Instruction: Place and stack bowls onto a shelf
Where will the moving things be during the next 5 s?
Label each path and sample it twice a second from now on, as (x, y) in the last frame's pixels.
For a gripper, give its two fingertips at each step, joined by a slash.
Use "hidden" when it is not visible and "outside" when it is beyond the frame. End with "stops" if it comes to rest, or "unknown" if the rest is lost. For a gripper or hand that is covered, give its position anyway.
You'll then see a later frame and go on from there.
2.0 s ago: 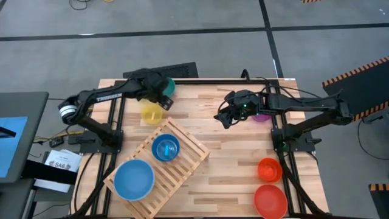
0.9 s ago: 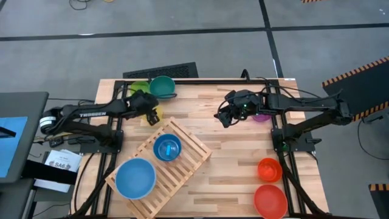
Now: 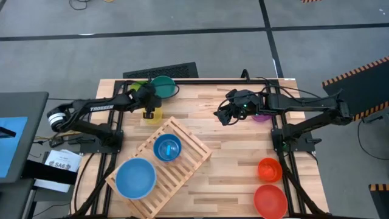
teal bowl: (162, 88) (162, 88) (161, 85) (159, 83) (145, 99) (141, 140) (138, 161) (135, 174) (136, 176) stops
robot's left gripper: (157, 96)/(157, 103) (158, 96)/(157, 101) (158, 99)/(158, 99) (158, 95)/(158, 95) (143, 112)/(143, 112) (126, 158)/(126, 158) (123, 175)/(123, 175) (119, 185)/(119, 185) (122, 184)/(119, 187) (124, 178)/(118, 188) (122, 176)/(122, 177)

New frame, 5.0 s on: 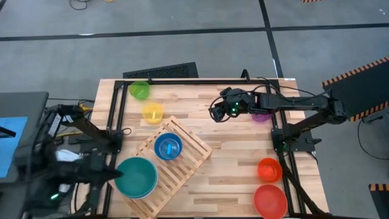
robot's left gripper: (122, 176)/(122, 177) (123, 178)/(123, 178) (122, 180)/(122, 180) (125, 178)/(125, 178) (127, 136)/(127, 136) (125, 115)/(125, 115) (135, 120)/(135, 120) (161, 116)/(161, 116) (167, 111)/(167, 111) (167, 110)/(167, 110) (167, 108)/(167, 108)
robot's right gripper: (208, 109)/(214, 105) (209, 107)/(215, 103) (209, 107)/(215, 103) (209, 106)/(215, 102) (207, 106)/(213, 101) (209, 105)/(214, 101) (209, 105)/(214, 100) (223, 108)/(229, 106) (251, 117)/(260, 117) (248, 115)/(257, 115) (251, 114)/(259, 113)

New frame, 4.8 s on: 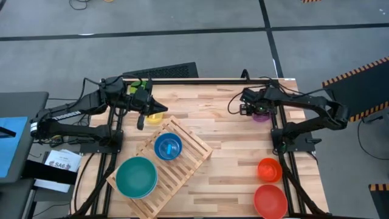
purple bowl: (261, 113) (261, 113) (256, 111) (221, 123) (186, 136) (171, 141) (170, 141) (169, 143) (169, 144) stops
robot's left gripper: (167, 109)/(167, 109) (168, 107)/(168, 107) (168, 104)/(168, 104) (167, 97)/(167, 97) (167, 93)/(167, 93) (167, 92)/(167, 92) (167, 92)/(167, 92) (166, 92)/(166, 92) (167, 94)/(167, 94) (166, 98)/(166, 98) (144, 107)/(147, 109)
robot's right gripper: (250, 114)/(259, 114) (250, 116)/(256, 115) (246, 114)/(246, 114) (211, 132)/(210, 131) (185, 149)/(185, 149) (181, 150)/(180, 148) (176, 151)/(173, 145) (176, 152)/(171, 142) (207, 130)/(205, 121) (220, 125)/(221, 118) (215, 124)/(217, 117)

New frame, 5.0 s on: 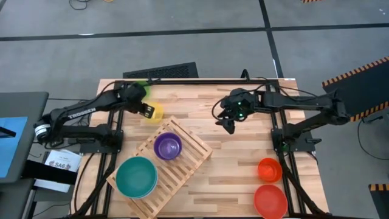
yellow bowl: (153, 113) (153, 113) (153, 115) (150, 110) (158, 126) (166, 141) (167, 144) (167, 145) (167, 145) stops
robot's left gripper: (144, 107)/(147, 109) (141, 110)/(147, 112) (142, 118)/(143, 118) (139, 103)/(139, 103) (154, 118)/(154, 118) (163, 133)/(163, 133) (163, 131)/(164, 134) (164, 124)/(165, 130) (168, 125)/(168, 125) (173, 131)/(173, 131) (164, 112)/(164, 112)
robot's right gripper: (215, 124)/(217, 117) (213, 124)/(215, 118) (213, 128)/(214, 121) (211, 127)/(213, 121) (210, 126)/(212, 119) (210, 126)/(212, 119) (210, 126)/(212, 119) (210, 126)/(212, 119) (210, 126)/(212, 119) (208, 127)/(211, 120) (206, 126)/(208, 119)

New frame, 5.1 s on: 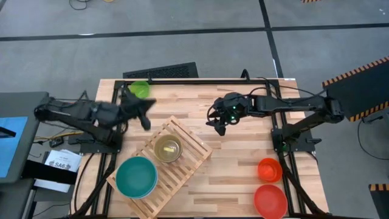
lime green bowl: (139, 90) (139, 90) (139, 90) (139, 90) (140, 90) (139, 89) (134, 85) (137, 89) (160, 97) (167, 141) (167, 142)
robot's left gripper: (157, 100)/(157, 100) (146, 93)/(147, 94) (146, 94)/(151, 99) (141, 95)/(146, 98) (143, 94)/(147, 97) (144, 96)/(145, 97) (142, 94)/(142, 94) (146, 96)/(146, 96) (163, 110)/(163, 110) (161, 154)/(161, 154) (161, 155)/(161, 155)
robot's right gripper: (206, 124)/(208, 117) (205, 122)/(207, 116) (205, 122)/(208, 116) (205, 120)/(208, 114) (204, 120)/(207, 114) (204, 120)/(207, 114) (204, 121)/(207, 115) (202, 119)/(205, 113) (203, 116)/(205, 110) stops

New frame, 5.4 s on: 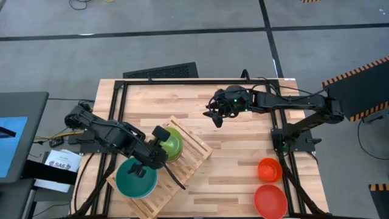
small orange bowl: (269, 170) (269, 170) (269, 170) (269, 170) (269, 170) (270, 170) (264, 168) (236, 145) (208, 133) (189, 138) (170, 144)
robot's left gripper: (161, 155)/(161, 155) (165, 150)/(162, 156) (162, 148)/(162, 148) (164, 133)/(164, 133) (161, 115)/(161, 115) (161, 107)/(161, 107) (161, 102)/(161, 102) (160, 98)/(160, 98) (159, 95)/(159, 95) (157, 91)/(157, 91) (156, 90)/(156, 90)
robot's right gripper: (203, 114)/(206, 108) (203, 114)/(206, 108) (203, 114)/(206, 108) (207, 115)/(209, 108) (239, 155)/(243, 150) (254, 171)/(262, 169) (256, 173)/(259, 172) (238, 158)/(238, 158) (198, 135)/(198, 135) (183, 144)/(182, 144) (182, 152)/(181, 151)

